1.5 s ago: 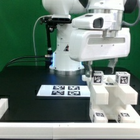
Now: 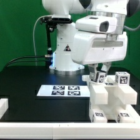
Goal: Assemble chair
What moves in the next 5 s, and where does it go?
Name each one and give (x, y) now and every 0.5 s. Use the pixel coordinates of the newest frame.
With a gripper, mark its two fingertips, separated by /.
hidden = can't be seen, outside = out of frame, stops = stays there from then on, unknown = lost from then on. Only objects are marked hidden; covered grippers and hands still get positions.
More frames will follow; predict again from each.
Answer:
gripper: (96, 78)/(102, 77) (93, 78)/(102, 78) (90, 78)/(104, 77) (85, 78)/(105, 76) (86, 77)/(104, 76) (91, 77)/(102, 77) (92, 77)/(102, 78) (95, 76)/(100, 79) (91, 75)/(106, 79) (87, 77)/(111, 78) (88, 79)/(110, 78)

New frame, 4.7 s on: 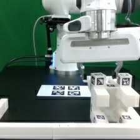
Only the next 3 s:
gripper: (87, 79)/(112, 78) (92, 79)/(107, 79) (95, 78)/(104, 79) (98, 78)/(102, 80) (99, 78)/(99, 80) (100, 78)/(99, 81) (102, 70)/(102, 74)

